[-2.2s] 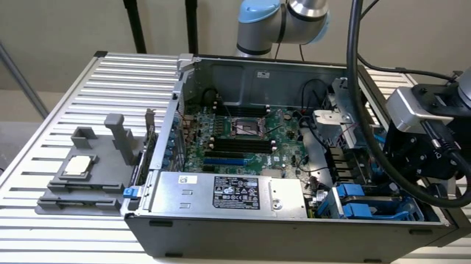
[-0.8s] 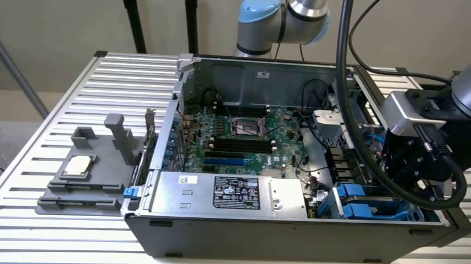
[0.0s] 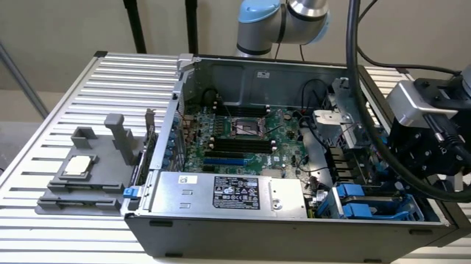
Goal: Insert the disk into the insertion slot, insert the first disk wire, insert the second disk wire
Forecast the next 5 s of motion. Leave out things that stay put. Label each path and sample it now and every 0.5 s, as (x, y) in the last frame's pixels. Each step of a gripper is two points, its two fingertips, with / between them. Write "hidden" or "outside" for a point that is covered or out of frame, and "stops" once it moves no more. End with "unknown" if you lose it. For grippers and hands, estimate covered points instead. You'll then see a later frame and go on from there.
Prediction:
black robot gripper: (374, 174)/(378, 182) (373, 173)/(378, 181) (373, 172)/(377, 180) (372, 172)/(377, 180) (372, 172)/(377, 180) (375, 171)/(379, 179) (379, 168)/(383, 178) stops

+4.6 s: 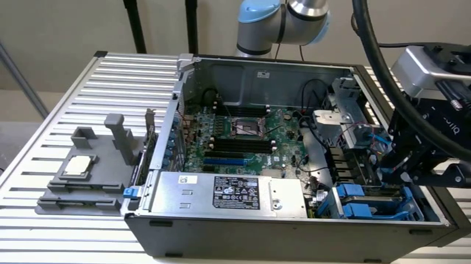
black robot gripper: (380, 167)/(385, 177) (378, 167)/(383, 177) (376, 166)/(380, 177) (374, 166)/(378, 177) (373, 167)/(376, 178) (372, 169)/(376, 179) (371, 170)/(375, 180) (370, 172)/(374, 182) (369, 173)/(373, 182) stops

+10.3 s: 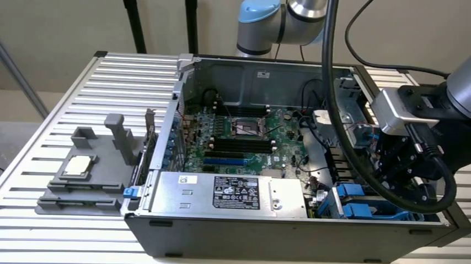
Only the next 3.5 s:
black robot gripper: (366, 178)/(370, 187) (366, 179)/(370, 188) (365, 179)/(369, 188) (365, 180)/(369, 188) (365, 180)/(369, 189) (365, 181)/(369, 190) (360, 182)/(364, 191) (358, 182)/(361, 191)

